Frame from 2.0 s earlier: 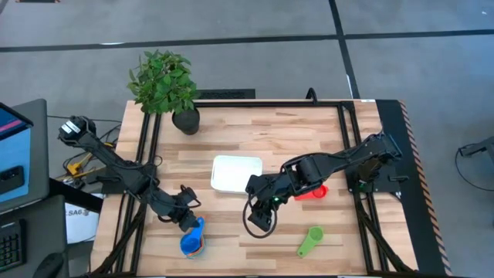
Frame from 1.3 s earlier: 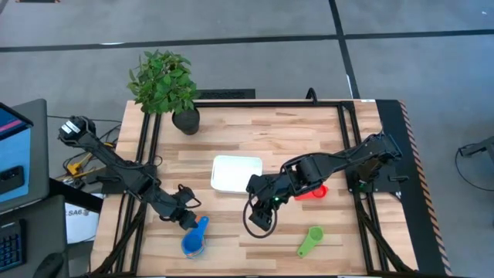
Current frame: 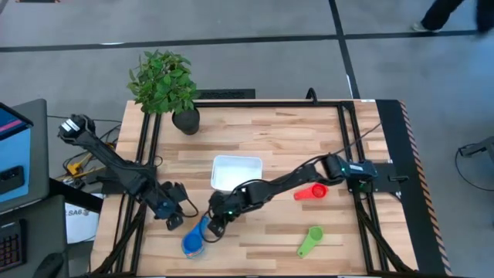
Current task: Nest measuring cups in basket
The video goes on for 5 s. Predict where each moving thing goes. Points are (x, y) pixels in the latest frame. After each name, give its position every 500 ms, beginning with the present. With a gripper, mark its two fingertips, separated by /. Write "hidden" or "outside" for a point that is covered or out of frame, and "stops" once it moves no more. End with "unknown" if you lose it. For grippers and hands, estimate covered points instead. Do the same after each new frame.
red measuring cup: (313, 192) (313, 192) (313, 192) (313, 192) (313, 192) (313, 192) (313, 192) (311, 192) (300, 188) (283, 196) (272, 207)
robot's left gripper: (184, 212)/(185, 216) (193, 216)/(193, 220) (192, 215)/(193, 218) (197, 217)/(197, 221) (189, 207)/(190, 211) (194, 193)/(194, 196) (199, 181)/(201, 183) (207, 181)/(209, 183) (209, 179)/(211, 181) (202, 175)/(204, 178) (206, 186)/(208, 189)
robot's right gripper: (213, 225)/(216, 221) (208, 217)/(211, 213) (211, 223)/(214, 220) (205, 214)/(208, 211) (227, 203)/(230, 200) (273, 190)/(276, 186) (309, 189)/(310, 182) (316, 185)/(314, 179) (308, 186)/(308, 186) (290, 200)/(290, 200) (278, 214)/(278, 214)

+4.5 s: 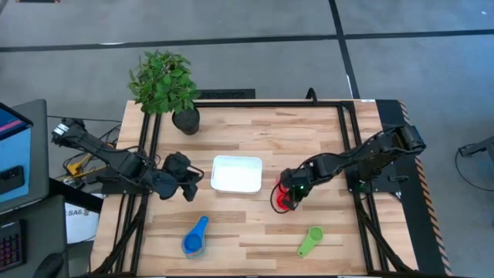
red measuring cup: (283, 196) (272, 207) (257, 188) (251, 180) (251, 178) (235, 192) (209, 217) (198, 232) (197, 239) stops
robot's left gripper: (202, 175)/(204, 178) (206, 186)/(208, 189) (234, 175)/(237, 179) (249, 164)/(252, 167) (253, 163)/(253, 164) (247, 173)/(247, 173) (217, 204)/(217, 204) (207, 225)/(207, 225) (205, 230)/(206, 231) (203, 226)/(204, 229) (195, 220)/(197, 224)
robot's right gripper: (290, 200)/(290, 200) (278, 214)/(278, 214) (261, 194)/(261, 194) (257, 186)/(257, 186) (257, 187)/(257, 186) (256, 193)/(258, 190) (260, 199)/(264, 194) (259, 194)/(264, 189) (260, 194)/(264, 190) (266, 200)/(271, 195) (269, 214)/(274, 210)

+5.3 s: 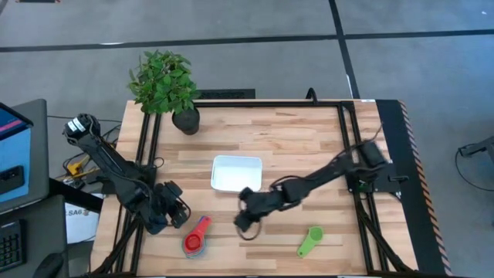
green measuring cup: (311, 240) (311, 240) (311, 240) (311, 240) (311, 240) (311, 240) hidden hidden hidden (319, 250) (316, 250)
robot's left gripper: (185, 207)/(188, 210) (189, 212)/(191, 215) (188, 215)/(190, 218) (187, 203)/(189, 205) (194, 202)/(195, 205) (204, 201)/(206, 203) (210, 208)/(212, 210) (208, 212)/(210, 214) (207, 212)/(209, 214) (206, 207)/(208, 209) (204, 193)/(206, 196)
robot's right gripper: (234, 224)/(237, 222) (205, 228)/(207, 227) (208, 226)/(210, 224) (239, 213)/(241, 210) (272, 219)/(274, 216) (310, 237)/(309, 231) (314, 239)/(309, 232) (313, 231)/(310, 227) (309, 229)/(306, 224) (324, 235)/(320, 231) (320, 239)/(317, 234)

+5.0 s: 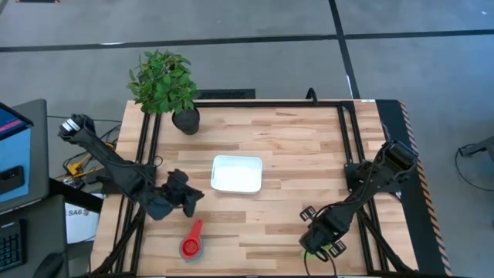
green measuring cup: (316, 250) (316, 250) (315, 249) (314, 248) (312, 244) (293, 230) (257, 207) (243, 193) (244, 192) (241, 192) (243, 188)
robot's left gripper: (204, 193)/(206, 196) (201, 178)/(202, 180) (201, 178)/(202, 180) (201, 178)/(202, 180) (201, 178)/(202, 181) (202, 180)/(203, 182) (214, 182)/(215, 186) (239, 182)/(241, 186) (247, 181)/(248, 185) (238, 178)/(242, 181) (242, 175)/(246, 178)
robot's right gripper: (320, 239)/(317, 234) (321, 239)/(318, 234) (327, 243)/(323, 239) (325, 239)/(322, 234) (324, 236)/(322, 231) (309, 238)/(309, 238) (255, 209)/(256, 209) (245, 200)/(246, 200) (248, 198)/(248, 197) (246, 200)/(246, 199) (245, 195)/(245, 195)

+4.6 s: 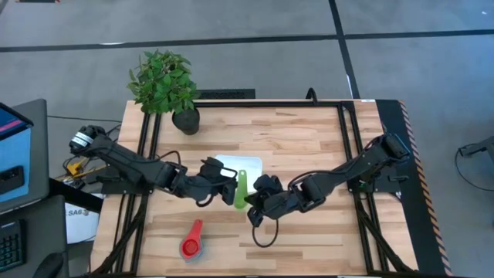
green measuring cup: (241, 192) (243, 187) (243, 186) (238, 189) (224, 201) (195, 235) (193, 238) (192, 240) stops
robot's left gripper: (239, 179)/(242, 182) (240, 173)/(244, 176) (243, 170)/(248, 176) (245, 169)/(247, 171) (233, 192)/(233, 192) (204, 225)/(204, 225) (199, 228)/(199, 228) (199, 230)/(199, 230) (195, 231)/(195, 231) (193, 232)/(194, 232) (190, 232)/(191, 232)
robot's right gripper: (244, 199)/(244, 198) (246, 194)/(246, 194) (247, 193)/(247, 193) (246, 193)/(246, 193) (245, 203)/(248, 199) (245, 206)/(250, 201) (245, 206)/(249, 201) (244, 205)/(249, 200) (244, 207)/(249, 202) (244, 208)/(249, 203) (244, 211)/(248, 206)

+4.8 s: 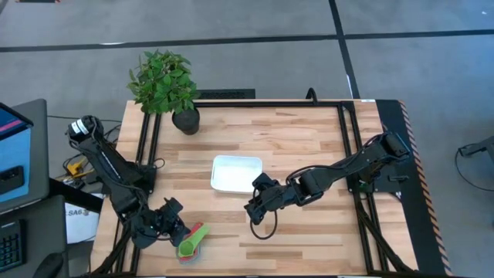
robot's left gripper: (191, 233)/(191, 233) (185, 224)/(186, 225) (180, 223)/(181, 223) (177, 224)/(177, 225) (179, 221)/(179, 221) (182, 220)/(183, 221) (185, 221)/(186, 222) (183, 215)/(185, 218) (190, 215)/(192, 225) (191, 216)/(190, 224) (194, 219)/(194, 226)
robot's right gripper: (244, 208)/(249, 203) (237, 226)/(240, 221) (222, 239)/(224, 237) (219, 245)/(221, 243) (213, 230)/(214, 228) (213, 241)/(214, 239) (205, 228)/(206, 226) (209, 231)/(210, 229) (224, 237)/(226, 234) (231, 242)/(233, 239) (232, 242)/(234, 240)

